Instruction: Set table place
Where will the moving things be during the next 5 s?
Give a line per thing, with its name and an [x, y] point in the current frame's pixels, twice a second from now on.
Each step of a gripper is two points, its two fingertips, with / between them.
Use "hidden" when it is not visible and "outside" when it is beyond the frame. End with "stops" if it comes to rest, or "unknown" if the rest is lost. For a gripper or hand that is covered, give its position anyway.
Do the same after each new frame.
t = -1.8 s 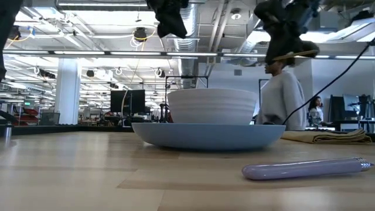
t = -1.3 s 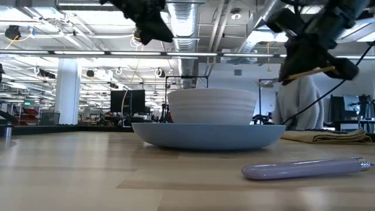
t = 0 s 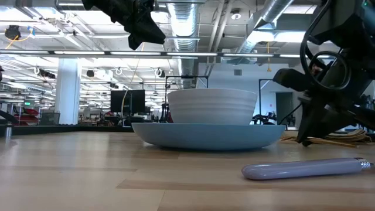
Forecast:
robot's left gripper: [165, 42]/[165, 39] [163, 44]/[164, 40] [163, 45]/[163, 41] [164, 43]/[164, 40] [167, 23]/[165, 19] outside outside outside outside outside [258, 1]/outside
robot's right gripper: [298, 144]/[304, 147] [287, 138]/[308, 148] [287, 95]/[302, 108] [278, 50]/[287, 66] [275, 50]/[283, 66] [314, 35]/[316, 57] outside outside outside outside outside

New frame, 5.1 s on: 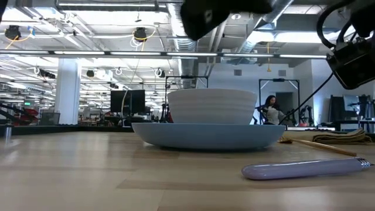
spoon with purple handle: [332, 167] [332, 167] [332, 167] [332, 167] [325, 168] [313, 169] [301, 166] [288, 148] [274, 130] [258, 111] [231, 89]
robot's left gripper: [273, 8]/outside [296, 41]/[307, 26] [286, 85]/[299, 76] [303, 92]/[319, 82] [296, 97]/[312, 87] [292, 99]/[307, 90] [292, 99]/[307, 90] [289, 103]/[303, 94] [270, 114]/[308, 90] [263, 120]/[299, 98] [233, 132]/[257, 120]
robot's right gripper: outside outside outside outside outside outside outside outside outside outside [325, 76]/[327, 82]

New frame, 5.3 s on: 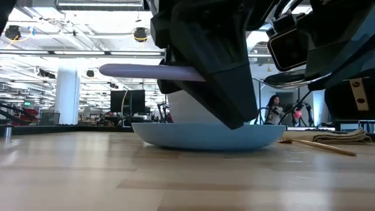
spoon with purple handle: [214, 75] [218, 67] [223, 52] [225, 34] [210, 22] [166, 36] [162, 56] [167, 70] [178, 80] [185, 87] [184, 91]
robot's left gripper: [240, 129]/[248, 124] [243, 128]/[245, 127] [241, 93]/[242, 92] [236, 83]/[237, 82] [197, 44]/[198, 44] [161, 65]/[162, 64] [153, 72]/[153, 71] [152, 94]/[153, 93] [156, 91]/[159, 88] [163, 61]/[166, 58] [158, 72]/[160, 69]
robot's right gripper: [326, 76]/[328, 82] [328, 77]/[330, 83] [334, 74]/[336, 80] [336, 48]/[342, 82] outside/[331, 49] [321, 7]/[324, 47] [309, 32]/[313, 66] [313, 40]/[317, 72] [317, 47]/[320, 78] [322, 47]/[324, 79] [323, 47]/[324, 79]

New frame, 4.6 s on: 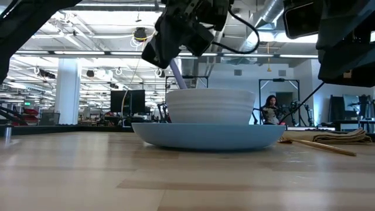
spoon with purple handle: [185, 88] [184, 91] [183, 94] [182, 97] [183, 100] stops
robot's left gripper: [161, 65]/[164, 61] [158, 73]/[160, 70] [157, 78]/[159, 76] [155, 80]/[162, 70] [155, 83]/[163, 73] [158, 81]/[166, 77] [137, 2]/outside [108, 3]/[115, 0] [90, 38]/[97, 32] [87, 53]/[93, 48] [89, 73]/[96, 68]
robot's right gripper: [323, 47]/[324, 78] [324, 49]/[325, 80] [325, 52]/[327, 82] [327, 56]/[328, 85] [331, 63]/[332, 91] [321, 70]/[322, 93] [261, 8]/[264, 20] [282, 13]/[286, 18] [276, 46]/[280, 52] [290, 49]/[293, 57] [291, 64]/[295, 70]

